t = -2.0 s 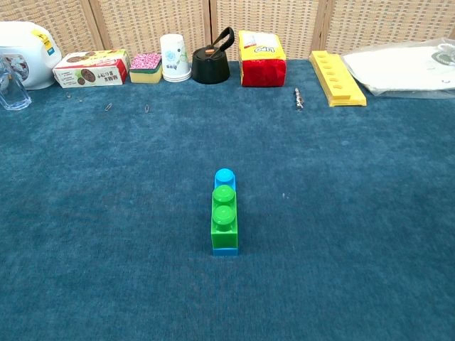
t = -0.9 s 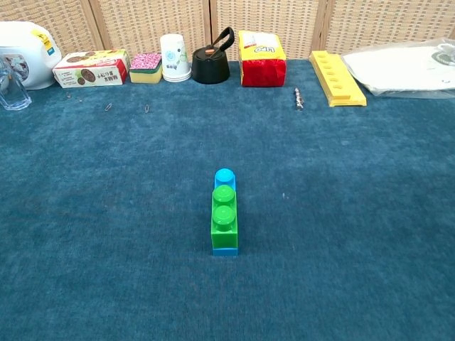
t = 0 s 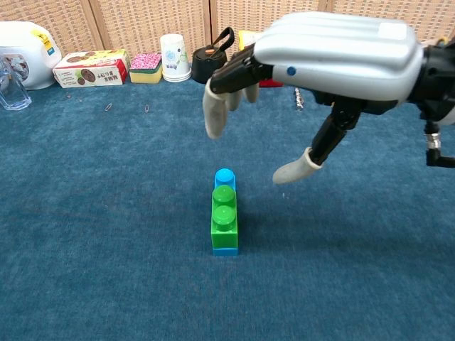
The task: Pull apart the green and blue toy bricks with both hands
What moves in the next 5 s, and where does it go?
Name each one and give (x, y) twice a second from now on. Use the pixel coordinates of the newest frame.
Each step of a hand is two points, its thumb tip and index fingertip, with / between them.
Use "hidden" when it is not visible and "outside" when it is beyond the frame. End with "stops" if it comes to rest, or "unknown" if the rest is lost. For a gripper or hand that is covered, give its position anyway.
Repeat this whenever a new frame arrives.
green two-stud toy brick: (224, 217) (224, 217) (224, 217) (224, 217) (225, 216) (227, 213) (229, 174) (262, 95) (320, 19) (317, 1) hidden
blue four-stud toy brick: (225, 213) (225, 213) (225, 213) (225, 213) (225, 212) (224, 211) (224, 180) (251, 114) (291, 41) (289, 14) (278, 9)
left robot hand: outside outside outside outside outside outside outside outside (48, 104)/(78, 40) (168, 69)/(184, 14) (244, 76)/(254, 31)
right robot hand: (274, 178)/(214, 136) (249, 212)/(188, 190) (255, 224)/(196, 212) (250, 229)/(195, 218) (247, 231)/(200, 220) (240, 235)/(210, 218) (231, 203)/(213, 173) (248, 114)/(244, 84) (291, 10)/(302, 0) outside outside

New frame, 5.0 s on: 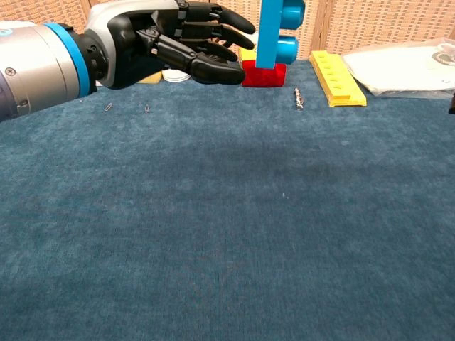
green two-stud toy brick: hidden hidden (310, 0) (311, 1) (312, 1) hidden hidden hidden (357, 62) (360, 138) (384, 178)
blue four-stud toy brick: (278, 9) (283, 9) (281, 11) (281, 14) (282, 15) (285, 11) (280, 5) (232, 4) (149, 6) (80, 37) (34, 82)
left robot hand: (244, 76)/(254, 31) (268, 62)/(270, 29) (278, 51)/(274, 23) (284, 46)/(275, 21) (288, 46)/(278, 19) (291, 44)/(280, 16) (284, 33)/(273, 6) (239, 27)/(228, 1) (154, 31)/(145, 0) (65, 74)/(70, 21) (9, 108)/(21, 72)
right robot hand: outside outside outside outside outside outside outside outside (334, 60)/(339, 32) (343, 155)/(340, 122) (376, 195)/(329, 153)

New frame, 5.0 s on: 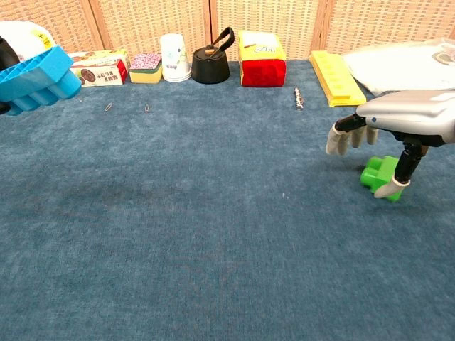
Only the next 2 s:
blue four-stud toy brick: (34, 82) (55, 109) (99, 153) (105, 156) (105, 156)
left robot hand: (9, 108)/(21, 72) (30, 119)/(38, 89) (77, 153)/(105, 90) (53, 117)/(76, 19) outside
right robot hand: (376, 195)/(329, 153) (408, 135)/(356, 77) (429, 87)/(387, 16) outside outside

